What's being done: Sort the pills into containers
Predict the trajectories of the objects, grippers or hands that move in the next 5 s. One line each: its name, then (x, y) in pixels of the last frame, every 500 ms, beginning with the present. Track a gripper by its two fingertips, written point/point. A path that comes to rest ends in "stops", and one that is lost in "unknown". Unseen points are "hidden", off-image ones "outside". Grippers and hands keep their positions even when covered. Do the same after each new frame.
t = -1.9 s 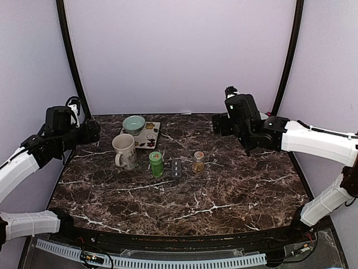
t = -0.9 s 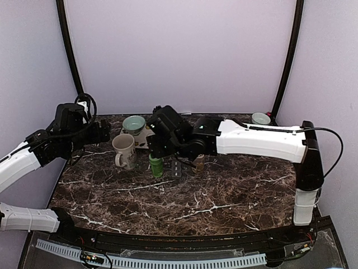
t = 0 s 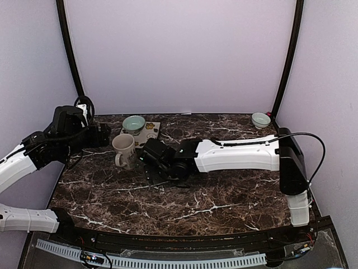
green pill bottle: hidden (156, 164) (156, 164) (156, 164) (156, 164) (158, 148) (195, 119) (216, 139) (230, 152) stops
robot's left gripper: (87, 131)/(110, 129) (87, 131)/(110, 130) (90, 131)/(113, 131) (90, 130)/(113, 129) (91, 129)/(114, 129) (92, 129)/(115, 129) (100, 132)/(122, 133) (108, 137)/(128, 138) (109, 138)/(130, 139) stops
robot's right gripper: (150, 174)/(171, 168) (144, 160)/(166, 154) (144, 160)/(165, 154) (148, 162)/(164, 157) (150, 161)/(161, 157) (151, 147)/(162, 143) (193, 113)/(206, 112) (225, 137)/(236, 136) (225, 146)/(237, 146) (226, 148)/(237, 149) (224, 147)/(240, 148)

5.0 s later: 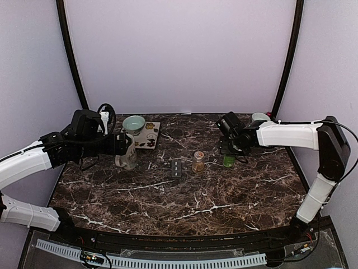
clear bottle of amber pills: (198, 161) (198, 161) (198, 161) (198, 161) (198, 161) (198, 161) (198, 157) (209, 143) (235, 133) (248, 147) (249, 152)
robot's left gripper: (110, 139)/(131, 141) (111, 138)/(132, 140) (111, 139)/(132, 141) (111, 139)/(132, 141) (112, 140)/(133, 142) (113, 141)/(134, 143) (114, 140)/(134, 142) (114, 141)/(135, 143) (115, 141)/(135, 144) stops
robot's right gripper: (224, 147)/(240, 148) (206, 127)/(224, 128) (191, 147)/(208, 145) (189, 153)/(205, 150) (189, 154)/(204, 152) (193, 155)/(202, 154) (194, 154)/(203, 153) (205, 135)/(213, 134) (231, 124)/(240, 124) (245, 139)/(254, 140) (246, 145)/(254, 147)

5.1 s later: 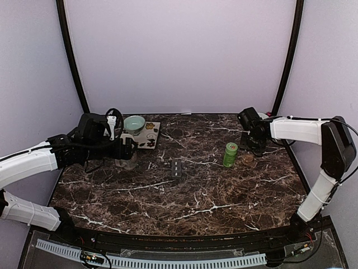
grey pill organizer: (176, 169) (176, 169) (176, 169) (176, 169) (176, 169) (176, 169) (178, 168) (180, 161) (180, 153) (179, 154) (175, 158)
robot's left gripper: (117, 142)/(137, 146) (117, 143)/(137, 146) (120, 146)/(139, 150) (118, 151)/(137, 155) (117, 152)/(136, 157) (116, 154)/(135, 158) (117, 155)/(136, 160) (141, 146)/(159, 148) (164, 143)/(180, 141) (169, 146)/(183, 143) (171, 147)/(181, 147)
robot's right gripper: (245, 145)/(256, 147) (244, 130)/(260, 134) (201, 118)/(219, 118) (169, 161)/(185, 158) (166, 169)/(182, 167) (169, 172)/(183, 171) (172, 173)/(180, 172) (176, 162)/(185, 158) (181, 160)/(189, 155) (179, 163)/(187, 157) (176, 168)/(183, 163)

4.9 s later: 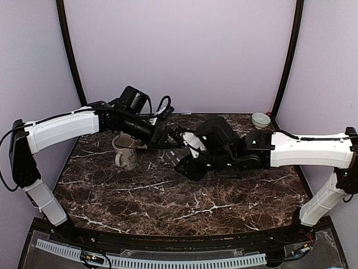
grey pill organizer: (176, 157) (174, 160) (174, 156) (177, 154) (175, 153) (174, 153) (173, 153) (172, 155) (173, 156) (175, 152) (177, 147)
robot's left gripper: (171, 147)/(181, 146) (162, 131)/(172, 133) (163, 145)/(174, 144) (165, 149)/(174, 145) (168, 147)/(176, 142) (170, 147)/(175, 143) (170, 146)/(174, 143) (170, 146)/(173, 144) (169, 146)/(173, 144) (169, 141)/(173, 140) (173, 137)/(177, 135)
robot's right gripper: (176, 168)/(184, 162) (175, 171)/(183, 165) (175, 165)/(183, 160) (176, 162)/(184, 157) (173, 161)/(181, 157) (171, 159)/(180, 156) (170, 157)/(179, 154) (166, 157)/(182, 152) (174, 143)/(197, 138) (186, 128)/(200, 129) (179, 146)/(192, 146)

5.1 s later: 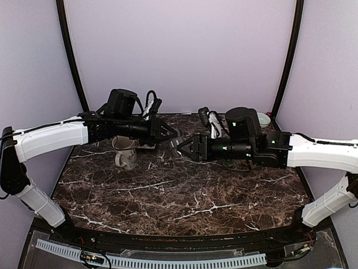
grey pill organizer: (177, 146) (178, 146) (178, 146) (177, 146) (176, 151) hidden hidden (185, 174) stops
robot's left gripper: (173, 137)/(177, 135) (174, 138)/(177, 136) (174, 137)/(177, 135) (174, 137)/(178, 135) (169, 143)/(174, 140) (160, 143)/(172, 137) (136, 142)/(147, 136) (121, 141)/(132, 137) (119, 142)/(131, 138) (121, 145)/(132, 142) (145, 170)/(157, 172)
robot's right gripper: (178, 147)/(190, 148) (178, 150)/(189, 150) (177, 151)/(184, 151) (175, 149)/(176, 149) (173, 153)/(173, 153) (179, 166)/(179, 166) (177, 174)/(178, 174) (183, 174)/(184, 174) (180, 175)/(189, 173) (180, 152)/(191, 151) (197, 152)/(207, 151)

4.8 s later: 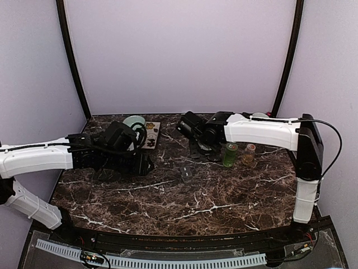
grey pill organizer: (186, 174) (186, 174) (186, 174) (186, 174) (186, 174) (183, 177) (184, 181) (187, 180) (187, 177) stops
robot's left gripper: (140, 165)/(153, 166) (154, 174)/(167, 176) (157, 173)/(169, 176) (155, 172)/(167, 176) (151, 172)/(162, 176) (144, 170)/(155, 174) (136, 171)/(147, 176) (132, 173)/(143, 178) (132, 173)/(143, 178) (132, 173)/(143, 179) (135, 172)/(147, 177)
robot's right gripper: (198, 152)/(207, 151) (184, 157)/(195, 155) (177, 163)/(189, 160) (178, 167)/(190, 165) (180, 171)/(189, 170) (180, 170)/(188, 172) (188, 176)/(195, 181) (197, 173)/(202, 180) (194, 167)/(201, 178) (194, 163)/(202, 175) (192, 156)/(203, 169)

